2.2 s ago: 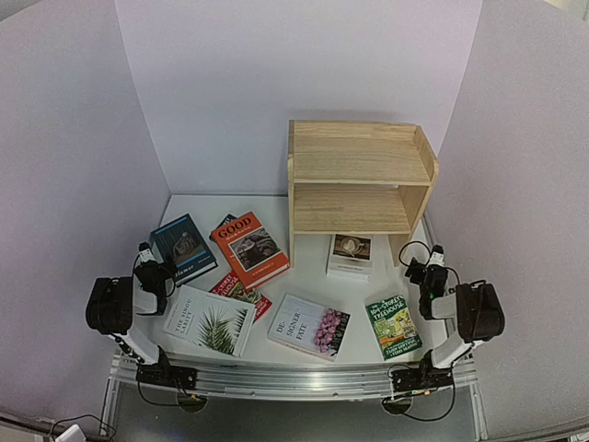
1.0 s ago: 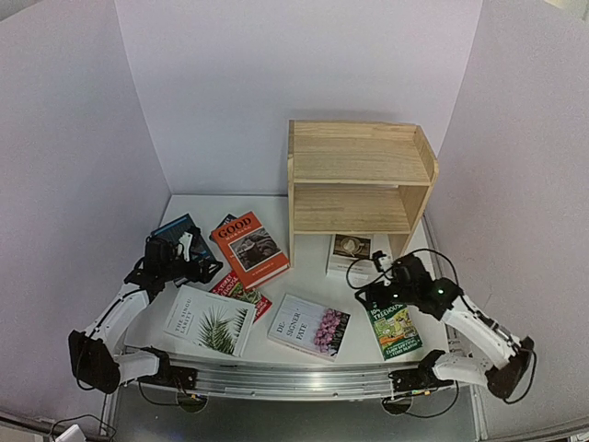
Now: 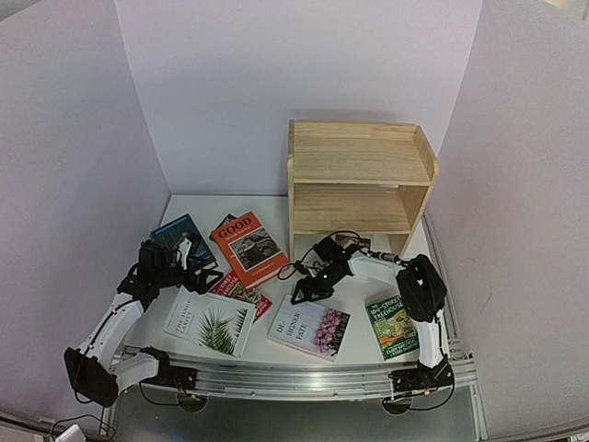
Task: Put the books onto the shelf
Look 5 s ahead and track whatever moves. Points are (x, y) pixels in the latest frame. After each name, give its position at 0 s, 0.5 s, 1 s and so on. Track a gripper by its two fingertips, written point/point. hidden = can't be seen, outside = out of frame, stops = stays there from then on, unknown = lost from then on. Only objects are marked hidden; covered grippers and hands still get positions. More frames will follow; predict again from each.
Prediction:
Designer Fate book with pink flowers: (309, 327) (308, 329) (297, 330) (296, 313) (295, 305) (294, 298) (294, 297) (294, 296) (294, 296) (289, 292) (282, 288)
left gripper: (224, 274)/(202, 294) (224, 274)/(202, 294) (224, 274)/(202, 294) (235, 283)/(213, 294) (249, 290)/(233, 297) (263, 296)/(252, 300) (259, 291)/(247, 295) (256, 286)/(242, 289) (263, 284)/(250, 288) (266, 282)/(254, 286) (263, 279)/(253, 284)
right gripper: (298, 303)/(292, 302) (303, 308)/(298, 307) (303, 307)/(298, 305) (301, 292)/(295, 288) (301, 286)/(294, 281) (301, 281)/(293, 275) (300, 280)/(292, 275) (299, 279)/(291, 274) (299, 279)/(291, 274) (296, 276)/(287, 270) (299, 273)/(285, 263)

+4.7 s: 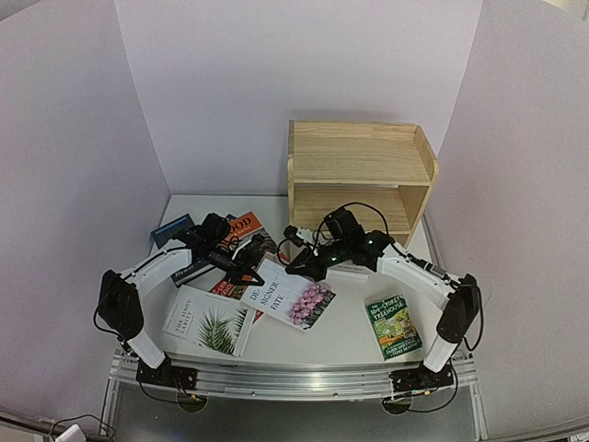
Designer Fate book with pink flowers: (288, 294) (279, 285) (260, 265) (259, 259) (259, 253) (258, 246) (261, 231) (283, 191) (304, 150) (319, 119) (308, 121)
left gripper: (264, 283)/(253, 287) (262, 277)/(253, 283) (248, 256)/(239, 262) (247, 251)/(238, 257) (245, 245)/(236, 252) (229, 223)/(219, 237) (204, 193)/(190, 217) (200, 206)/(188, 231) (196, 218)/(185, 244) (193, 229)/(183, 255) (193, 233)/(184, 259)
right gripper: (294, 276)/(285, 271) (302, 271)/(285, 260) (256, 296)/(260, 262) (255, 286)/(260, 260) (254, 275)/(260, 258) (254, 265)/(263, 254) (259, 251)/(272, 240) (277, 210)/(293, 203) (296, 170)/(314, 167) (309, 139)/(330, 138) (298, 132)/(321, 133)

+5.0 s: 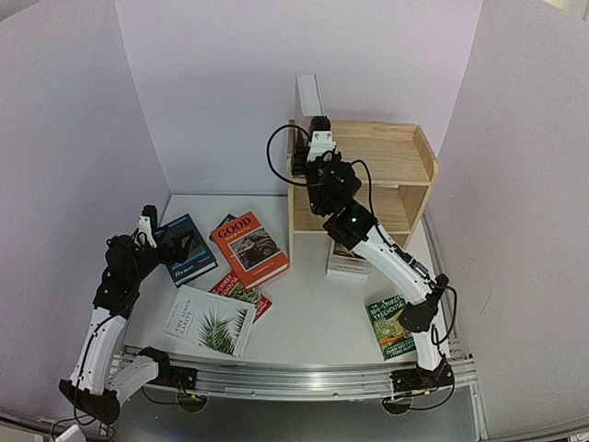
white Afternoon Tea book with coffee cup: (351, 251) (351, 251) (351, 251) (351, 251) (351, 251) (351, 251) (351, 251) (349, 251) (325, 288) (309, 297) (297, 299)
left gripper: (193, 233)/(184, 259) (194, 234)/(185, 260) (201, 257)/(188, 276) (208, 273)/(192, 285) (212, 269)/(197, 280) (216, 265)/(201, 274) (217, 264)/(202, 273) (216, 263)/(202, 273) (219, 267)/(204, 274) (229, 273)/(213, 280) (237, 278)/(220, 284)
right gripper: (299, 132)/(321, 133) (287, 136)/(322, 140) (281, 148)/(323, 148) (289, 172)/(330, 168) (325, 219)/(351, 210) (361, 266)/(372, 253) (372, 271)/(370, 263) (369, 272)/(366, 264) (350, 304)/(347, 299) (336, 305)/(330, 300) (325, 302)/(318, 295)

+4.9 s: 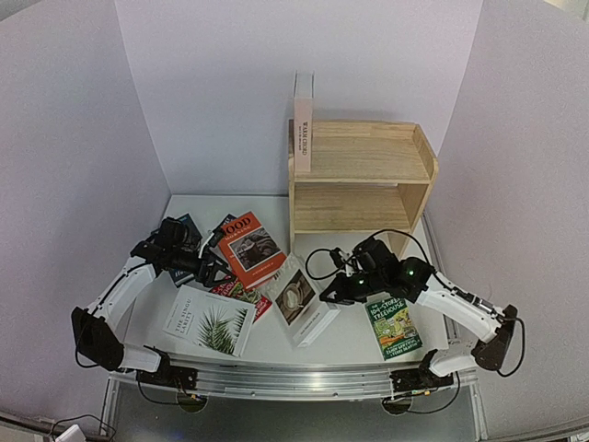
white Afternoon Tea book with coffee cup: (299, 300) (289, 295) (278, 289) (273, 286) (273, 286) (242, 254) (242, 253) (245, 250) (257, 243) (308, 205) (359, 166)
left gripper: (237, 278)/(219, 285) (240, 276)/(225, 282) (243, 274)/(232, 279) (245, 273)/(235, 277) (245, 272)/(236, 276) (222, 243)/(213, 251) (220, 241)/(212, 248) (221, 233)/(212, 243) (221, 214)/(206, 230) (204, 213)/(192, 234) (186, 212)/(179, 238)
right gripper: (327, 303)/(319, 296) (319, 296)/(312, 290) (312, 290)/(304, 284) (313, 283)/(300, 274) (321, 276)/(299, 262) (253, 305)/(262, 269) (237, 293)/(242, 265) (240, 264)/(246, 250) (252, 255)/(262, 244) (305, 214)/(320, 204) (359, 172)/(377, 164)

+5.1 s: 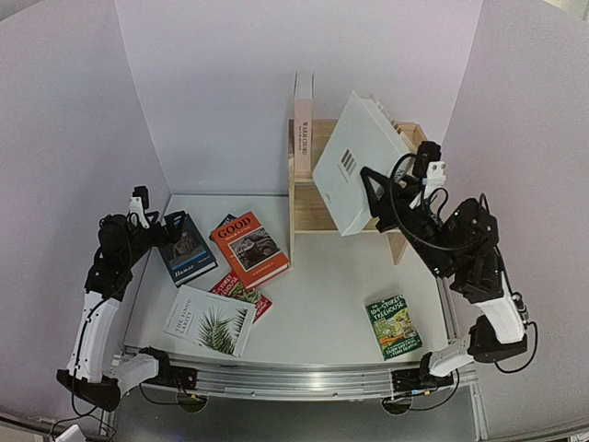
white Afternoon Tea book with coffee cup: (363, 163) (350, 139) (344, 123) (331, 121) (328, 121) (328, 121) (328, 121) (328, 121) (324, 121) (319, 120) (318, 120)
left gripper: (185, 212)/(178, 239) (186, 219)/(179, 245) (187, 224)/(179, 249) (187, 227)/(179, 252) (187, 230)/(180, 254) (187, 230)/(180, 254) (188, 230)/(181, 254) stops
right gripper: (363, 169)/(381, 161) (342, 142)/(363, 139) (332, 122)/(355, 123) (321, 123)/(348, 124) (316, 133)/(346, 132) (329, 141)/(356, 140) (344, 139)/(363, 136) (353, 123)/(354, 117) (337, 124)/(338, 119) (330, 126)/(330, 121) (333, 130)/(334, 125)

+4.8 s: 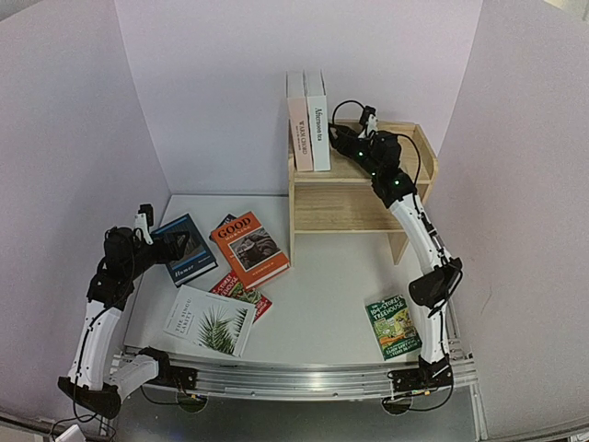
white Singularity book with palm leaf: (210, 320) (210, 320) (210, 320) (210, 320) (211, 321) (215, 321) (218, 314) (220, 299) (220, 293) (220, 289) (224, 283)
orange Good Morning book: (250, 250) (250, 250) (250, 250) (250, 250) (250, 250) (250, 250) (250, 249) (250, 246) (248, 243) (246, 240) (244, 236)
left gripper: (190, 232)/(182, 257) (192, 237)/(183, 260) (195, 241)/(184, 262) (197, 261)/(184, 273) (197, 288)/(182, 290) (193, 297)/(183, 298) (190, 293)/(183, 295) (190, 274)/(182, 278) (190, 267)/(182, 272) (190, 265)/(182, 270) (195, 250)/(186, 258)
right gripper: (329, 128)/(329, 123) (340, 132)/(341, 128) (352, 137)/(353, 132) (358, 177)/(359, 170) (352, 235)/(351, 228) (324, 261)/(321, 253) (281, 290)/(281, 276) (222, 321)/(231, 294) (207, 320)/(215, 296) (207, 307)/(210, 290) (210, 299)/(214, 286)

